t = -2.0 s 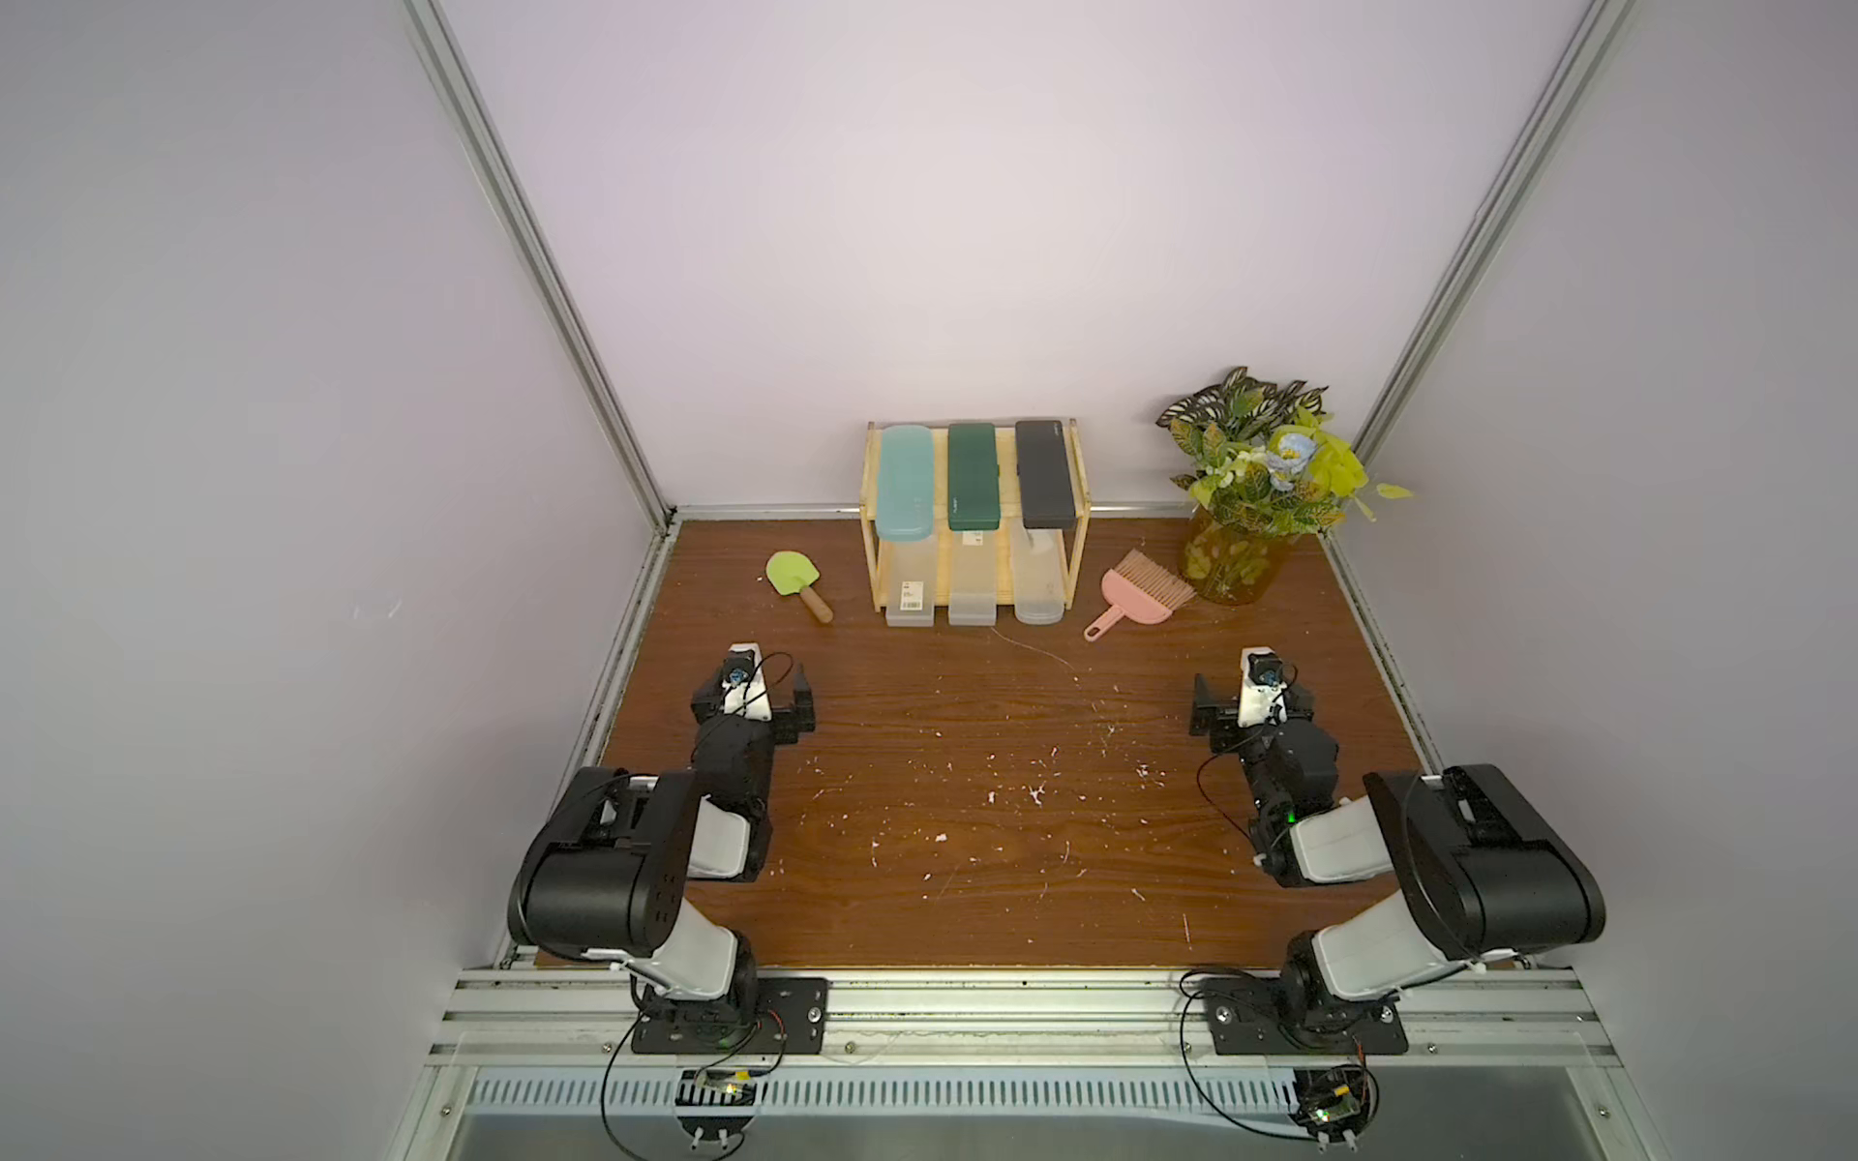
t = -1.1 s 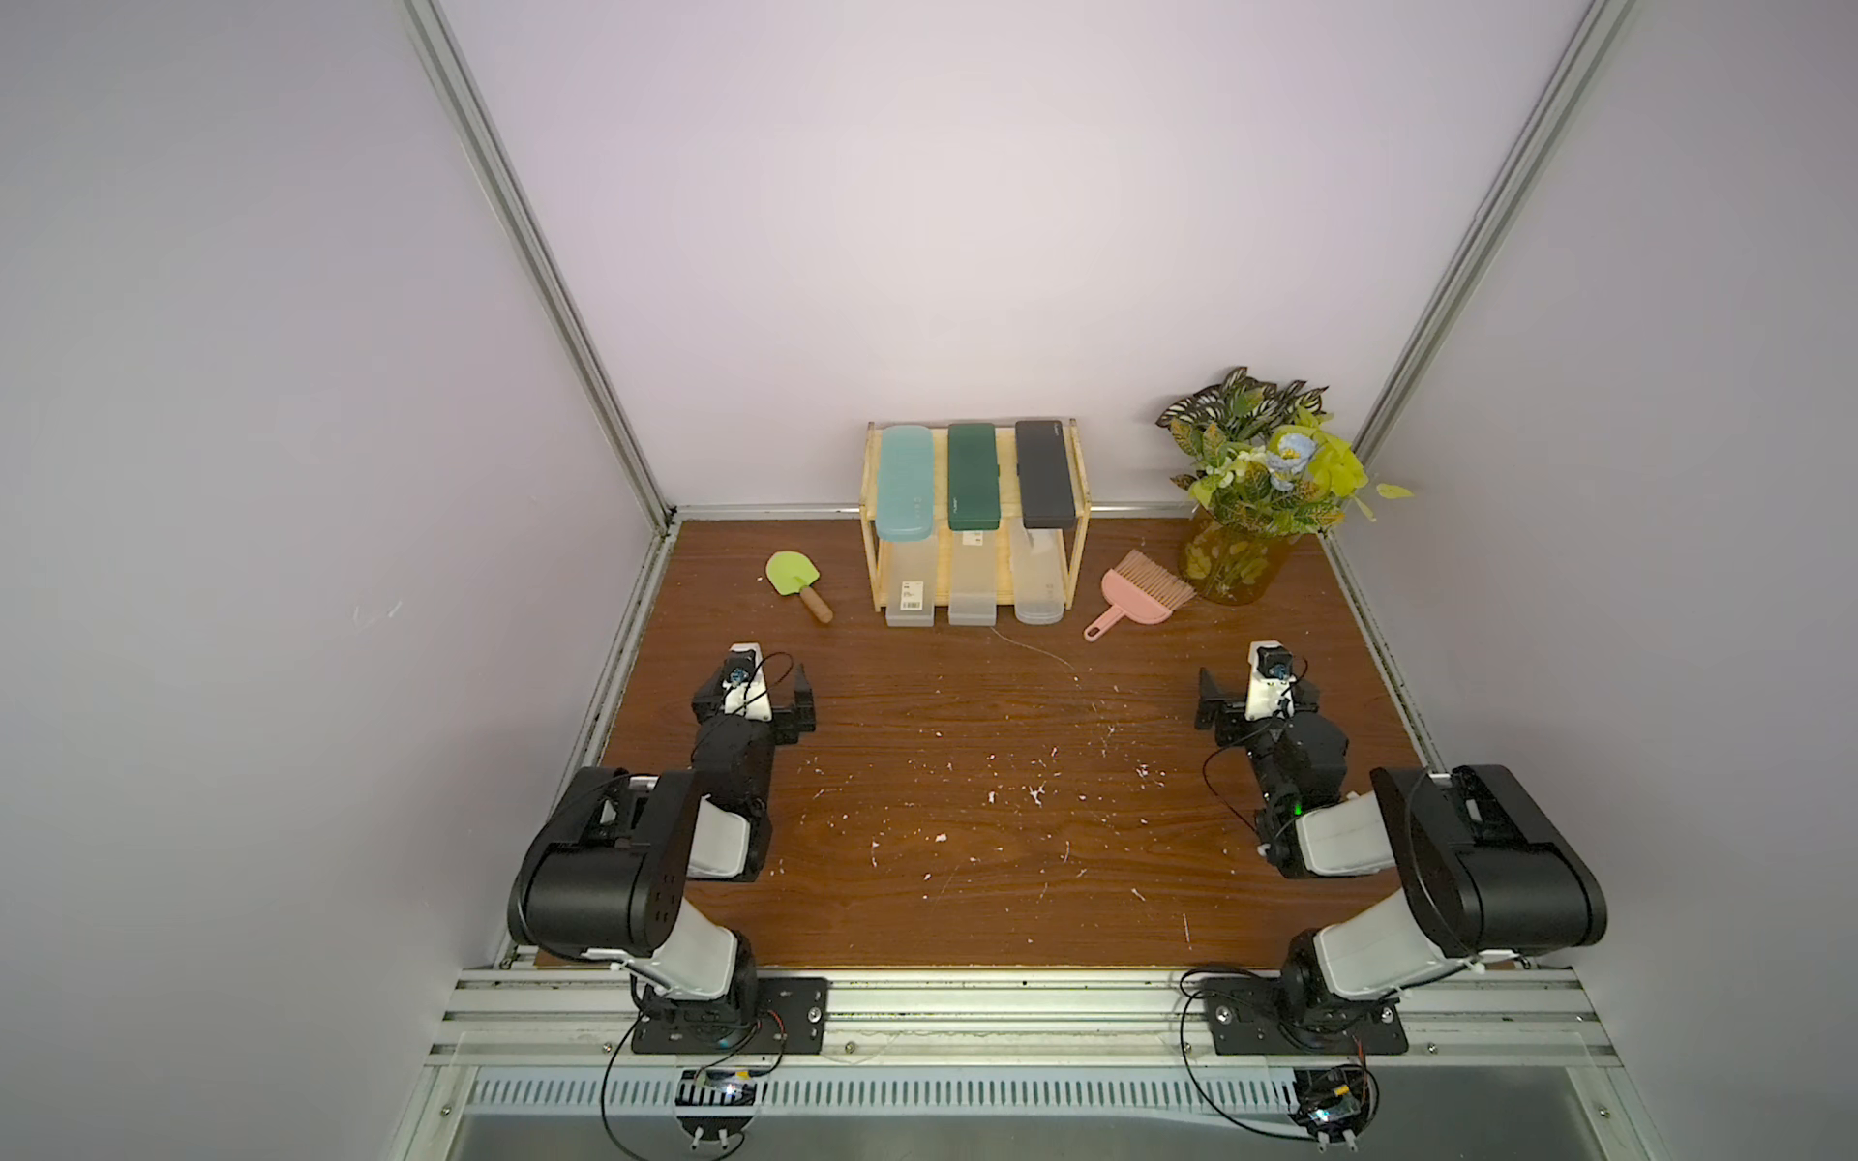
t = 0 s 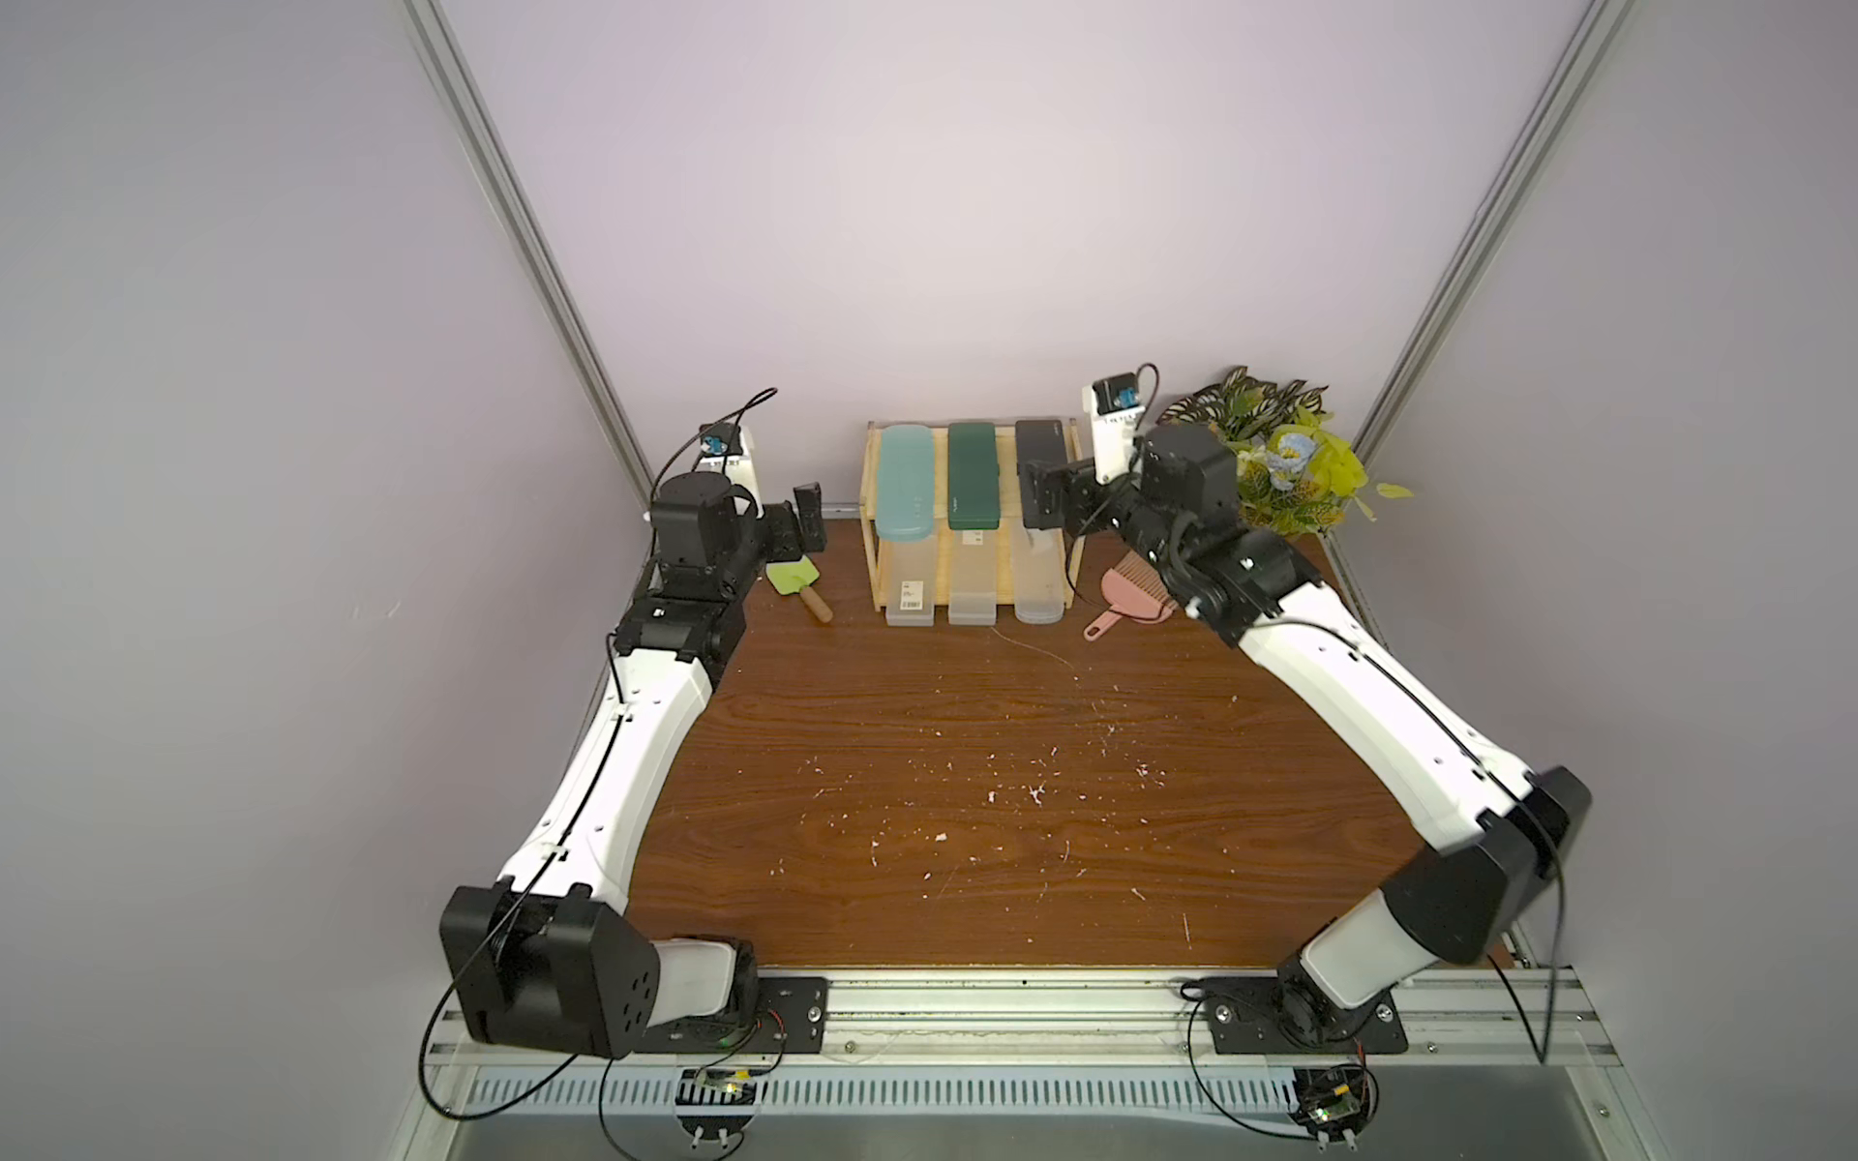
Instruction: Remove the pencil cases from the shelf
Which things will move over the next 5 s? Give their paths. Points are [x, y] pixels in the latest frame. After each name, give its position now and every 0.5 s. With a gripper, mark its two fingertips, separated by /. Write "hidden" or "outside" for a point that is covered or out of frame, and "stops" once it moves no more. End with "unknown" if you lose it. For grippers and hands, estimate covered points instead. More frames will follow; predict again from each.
black pencil case: [1045, 473] [1045, 473] [1045, 473] [1045, 473] [1043, 473] [1035, 472] [1047, 466] [1118, 462] [1206, 676] [1211, 737] [1202, 744]
robot's left gripper: [741, 495]/[817, 488] [759, 527]/[832, 519] [776, 543]/[846, 537] [777, 547]/[847, 540] [777, 550]/[847, 543] [777, 553]/[847, 546] [776, 551]/[846, 544] [767, 545]/[839, 538] [802, 587]/[871, 581] [832, 593]/[900, 589] [841, 604]/[906, 600]
robot's right gripper: [1032, 468]/[1108, 448] [992, 469]/[1058, 460] [1007, 465]/[1072, 459] [1009, 474]/[1074, 468] [1009, 486]/[1068, 481] [1021, 487]/[1067, 484] [1026, 480]/[1074, 477] [1102, 491]/[1160, 487] [1188, 702]/[1245, 701] [1193, 744]/[1246, 750] [1180, 764]/[1229, 775]

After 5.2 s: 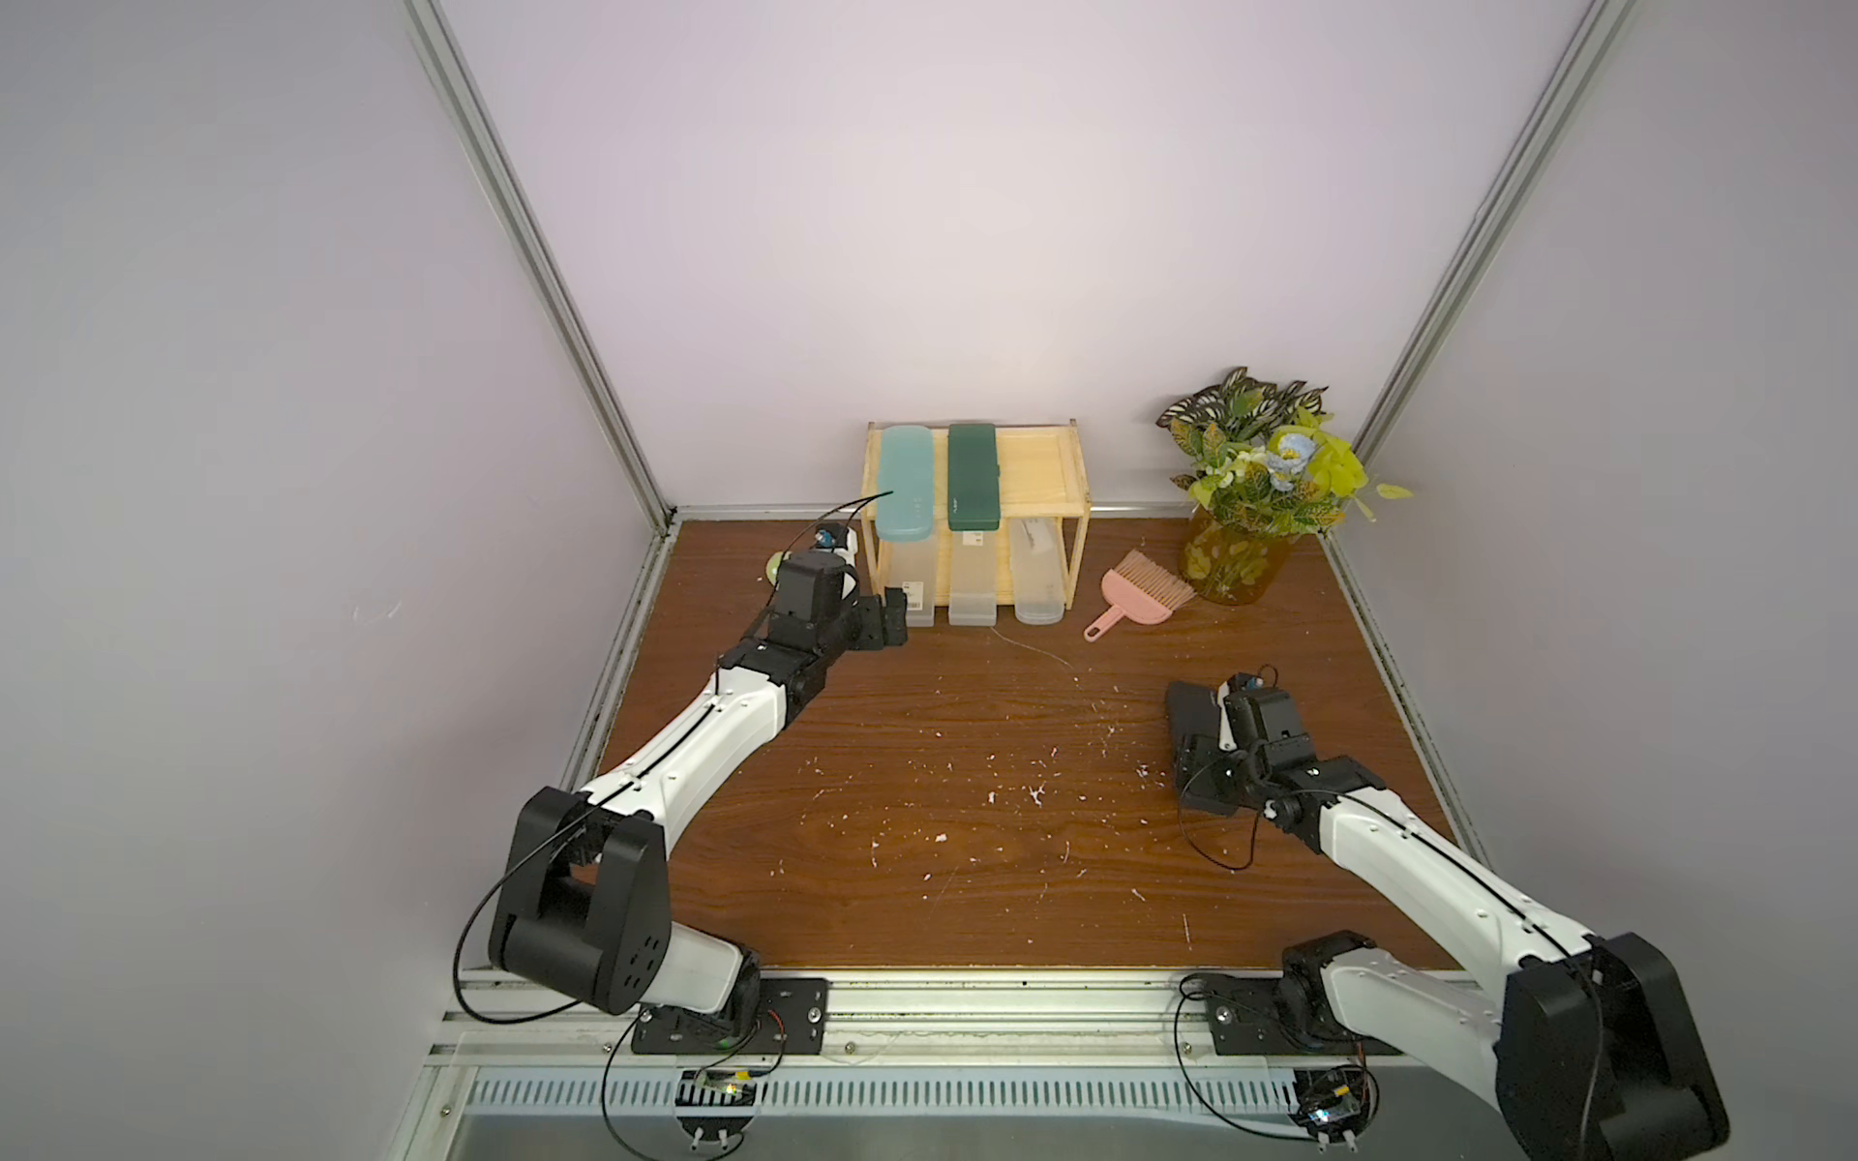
robot's left gripper: [841, 601]/[906, 597] [846, 605]/[910, 602] [847, 604]/[911, 600] [846, 603]/[910, 599] [845, 599]/[910, 597] [844, 600]/[909, 598] [846, 578]/[912, 575] [837, 540]/[906, 537] [817, 551]/[889, 548] [790, 577]/[862, 572] [792, 580]/[863, 576]
robot's right gripper: [1177, 761]/[1226, 773] [1182, 771]/[1249, 796] [1194, 750]/[1263, 772] [1187, 744]/[1236, 752] [1193, 738]/[1241, 736] [1191, 738]/[1257, 737] [1159, 649]/[1229, 641] [1080, 504]/[1151, 496] [937, 449]/[1005, 438] [935, 491]/[1001, 480] [935, 502]/[1001, 491]

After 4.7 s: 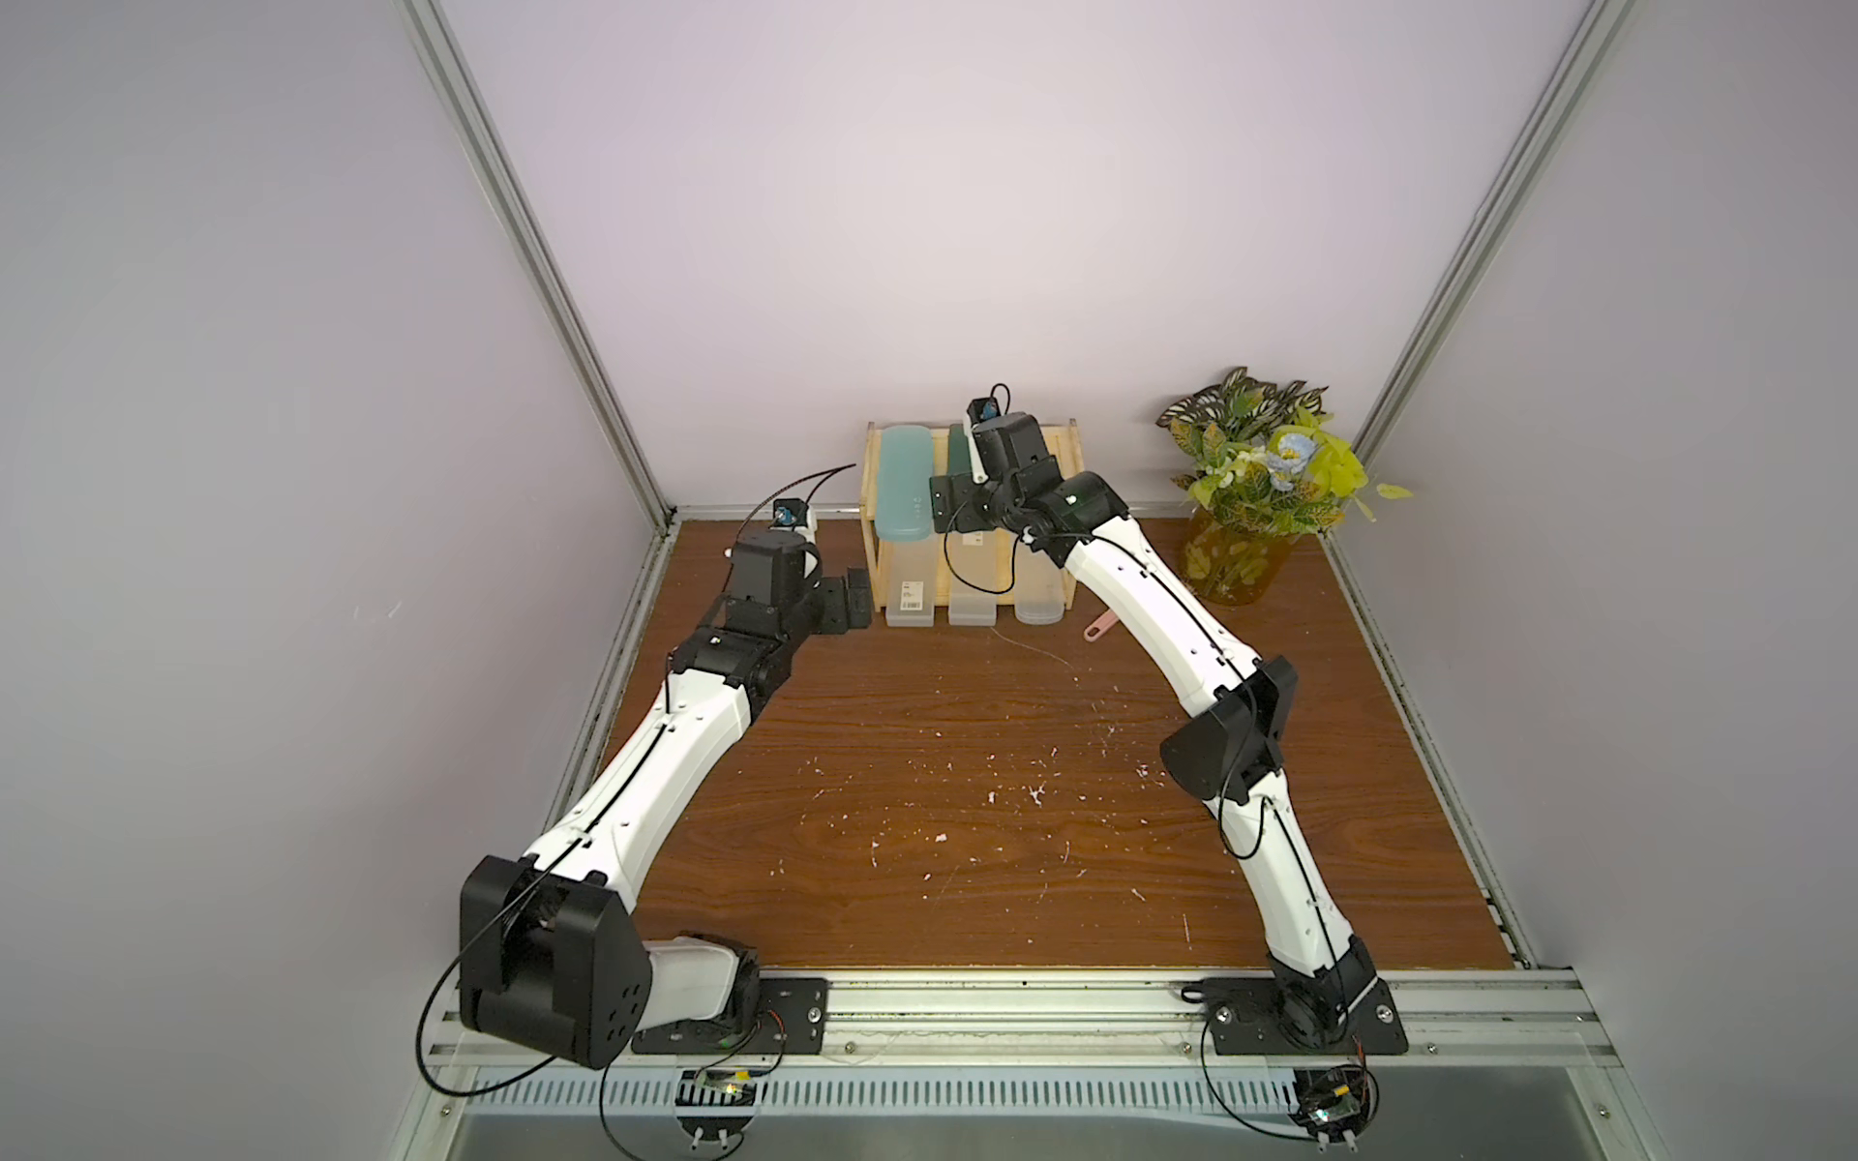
dark green pencil case: [972, 476] [972, 476] [972, 476] [975, 479] [994, 479] [1028, 479] [1109, 607] [1153, 743] stops
robot's left gripper: [792, 580]/[863, 576] [792, 580]/[864, 576] [792, 581]/[864, 578] [792, 583]/[864, 579] [792, 583]/[864, 579] [794, 583]/[865, 579] [799, 586]/[869, 581] [821, 596]/[890, 594] stops
robot's right gripper: [936, 494]/[1001, 483] [937, 502]/[1003, 490] [940, 511]/[1002, 500] [956, 509]/[1007, 503] [978, 509]/[1028, 504] [1009, 502]/[1063, 496] [1095, 648]/[1151, 642] [1137, 774]/[1190, 777] [1128, 796]/[1178, 802] [1125, 794]/[1182, 800] [1129, 719]/[1199, 725]

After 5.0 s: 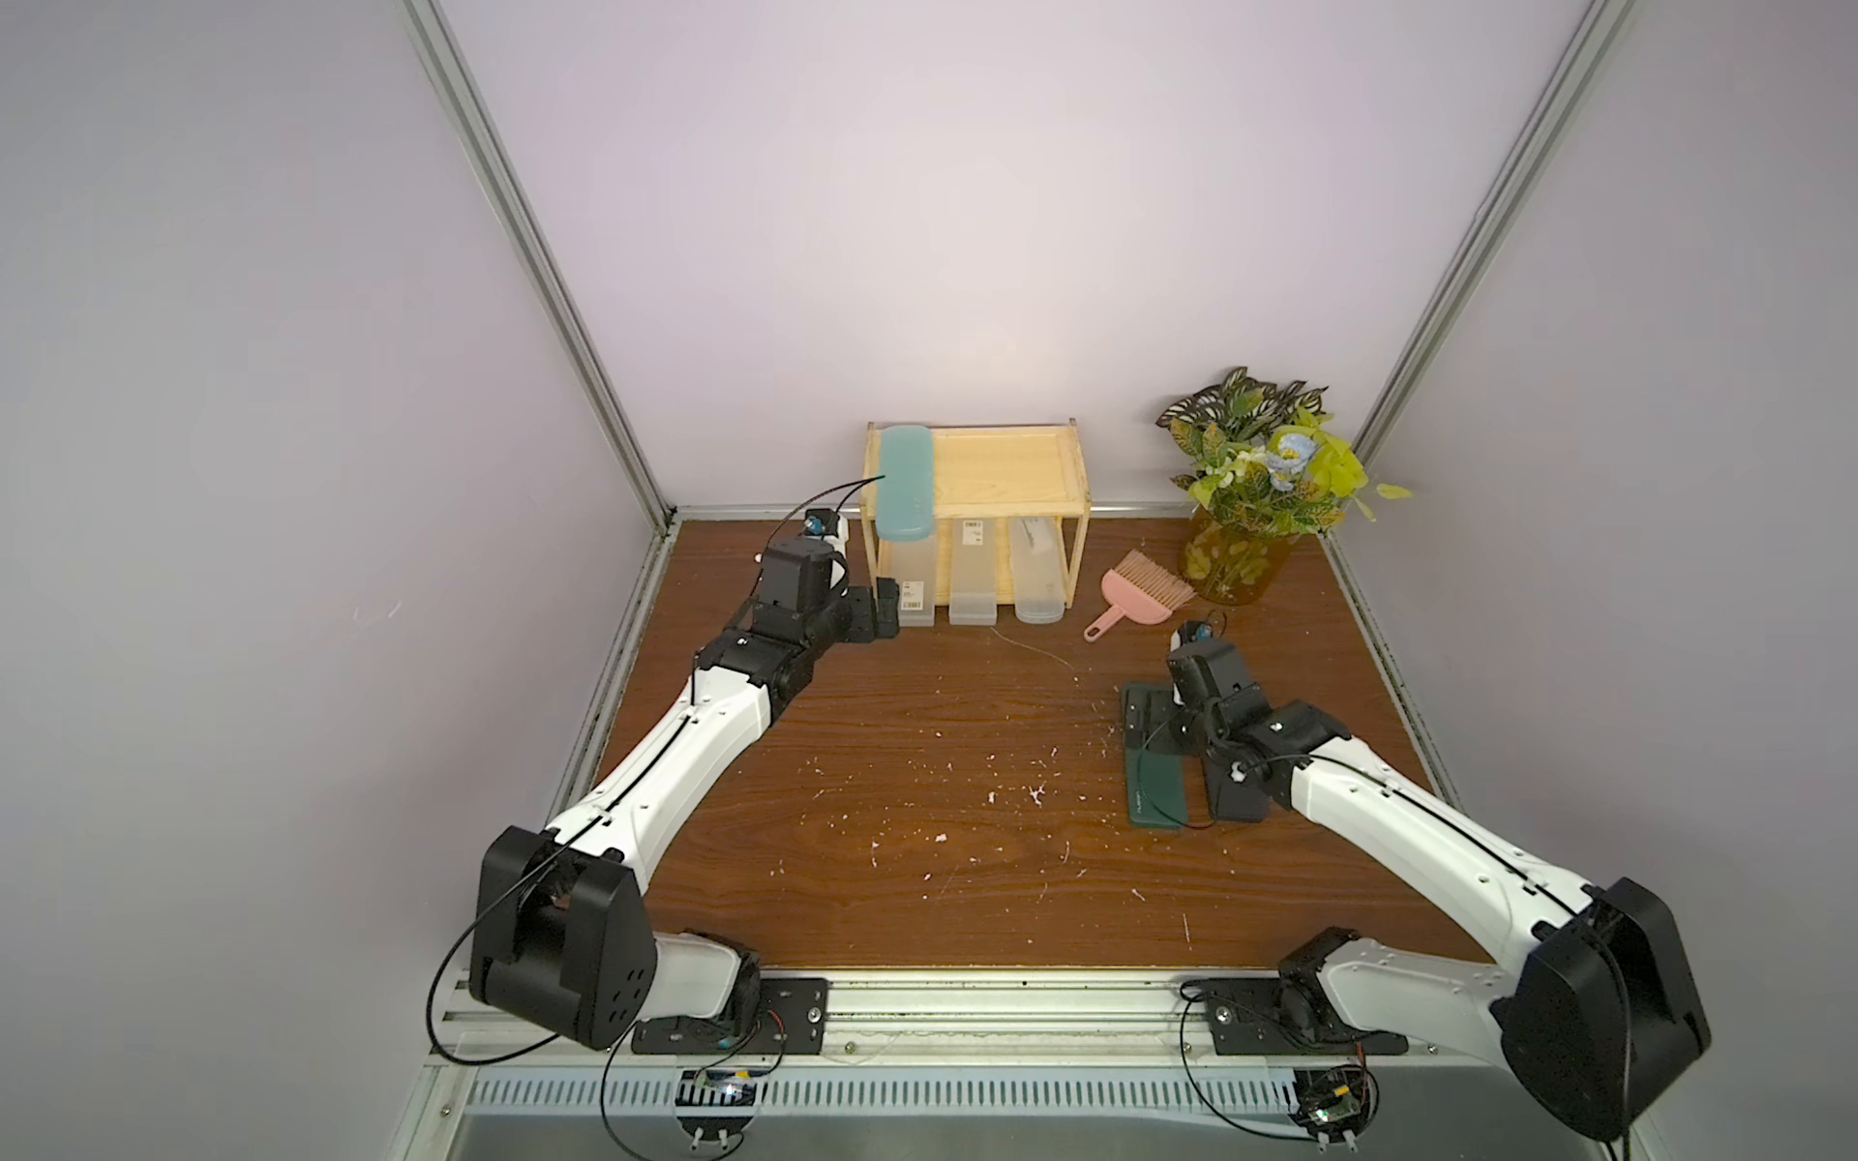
light blue pencil case: [906, 482] [906, 482] [906, 482] [906, 482] [906, 482] [908, 482] [909, 482] [925, 485] [978, 653] [1042, 731] [1064, 732]
robot's left gripper: [830, 591]/[898, 588] [840, 548]/[908, 545] [888, 451]/[955, 447] [887, 467]/[953, 465] [883, 476]/[948, 472] [889, 479]/[942, 475] [891, 479]/[938, 475] [904, 472]/[954, 468] [948, 646]/[1001, 648] [1014, 725]/[1066, 728] [1051, 736]/[1103, 733]
robot's right gripper: [1128, 712]/[1199, 717] [1090, 556]/[1163, 553] [1084, 592]/[1154, 587] [1097, 594]/[1166, 590] [1097, 594]/[1166, 590] [1099, 593]/[1167, 589] [1101, 592]/[1169, 589] [1114, 583]/[1183, 580] [1132, 581]/[1203, 576] [1136, 610]/[1207, 604] [1138, 617]/[1209, 609]

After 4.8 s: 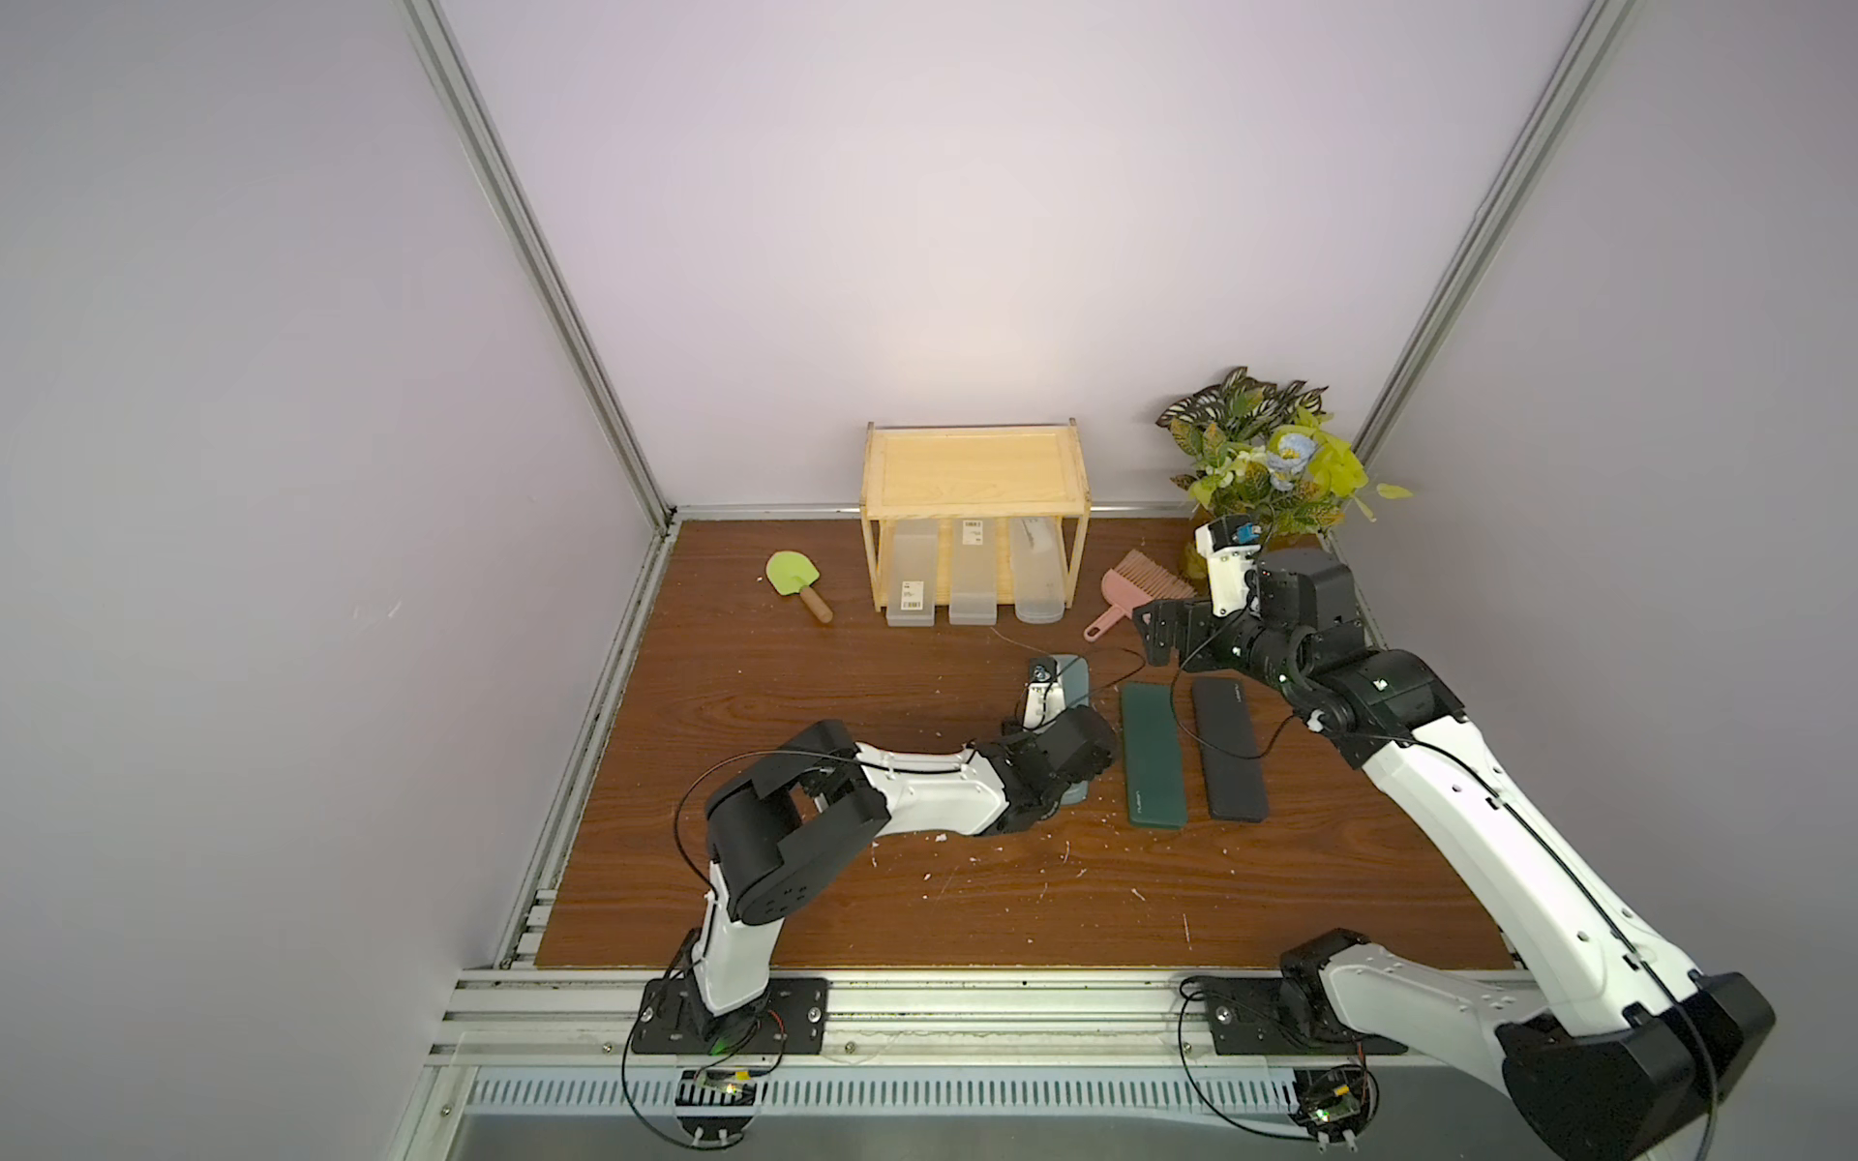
robot's left gripper: [1040, 725]/[1092, 723] [1058, 743]/[1109, 741] [1054, 745]/[1122, 743] [1052, 705]/[1125, 710] [971, 642]/[1039, 658] [966, 642]/[1030, 661] [970, 632]/[1036, 652] [956, 652]/[1024, 664] [963, 682]/[1031, 692] [902, 649]/[969, 647] [884, 601]/[946, 601]
robot's right gripper: [1138, 612]/[1209, 605] [1143, 623]/[1214, 613] [1147, 626]/[1219, 617] [1147, 621]/[1218, 612] [1113, 602]/[1178, 592] [1089, 589]/[1151, 582] [1076, 576]/[1136, 565] [1047, 600]/[1107, 593] [1019, 594]/[1081, 587] [1187, 508]/[1263, 510] [1179, 616]/[1256, 611]

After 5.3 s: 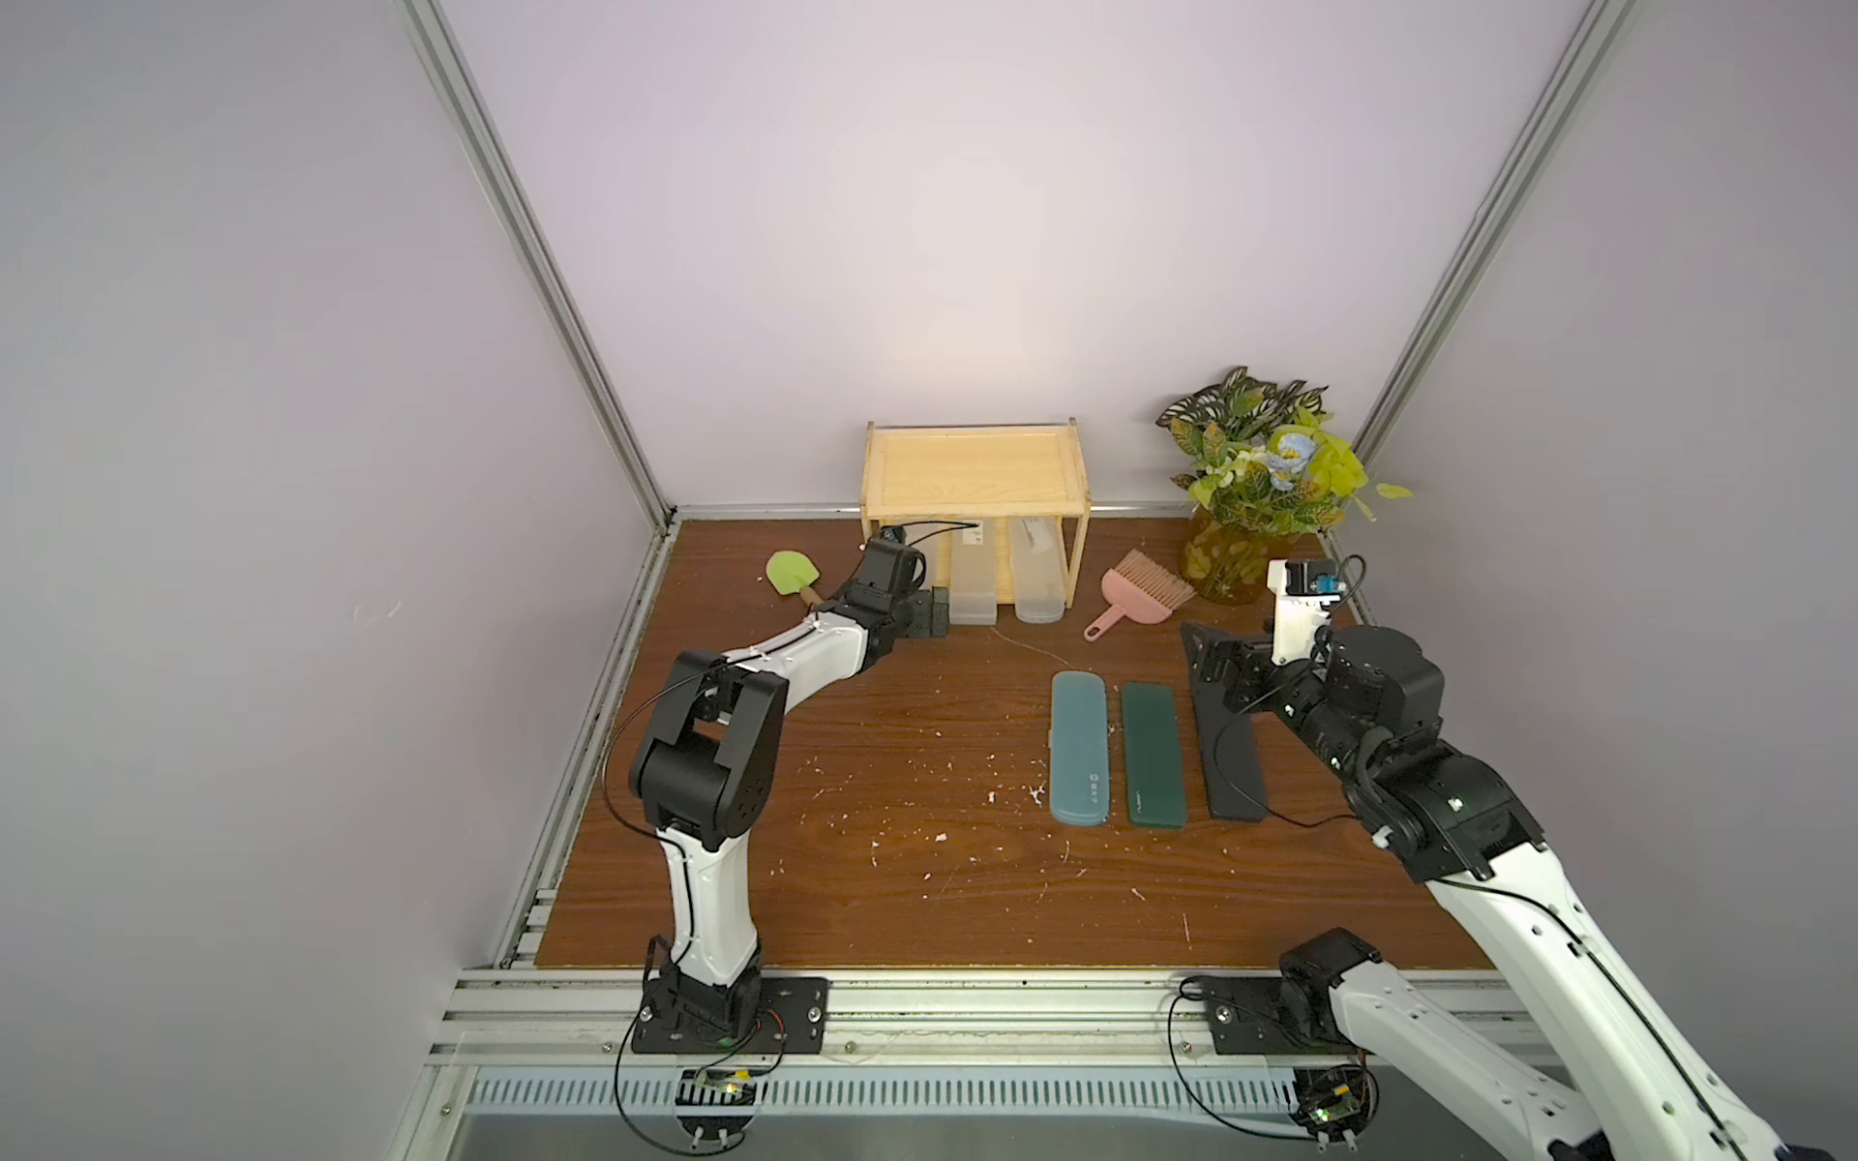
robot's right gripper: [1185, 626]/[1263, 621] [1201, 638]/[1281, 632] [1205, 639]/[1286, 634] [1204, 641]/[1284, 635] [1200, 641]/[1281, 635] [1195, 641]/[1275, 634] [1186, 653]/[1264, 644] [1176, 660]/[1251, 650] [1171, 667]/[1245, 656] stops

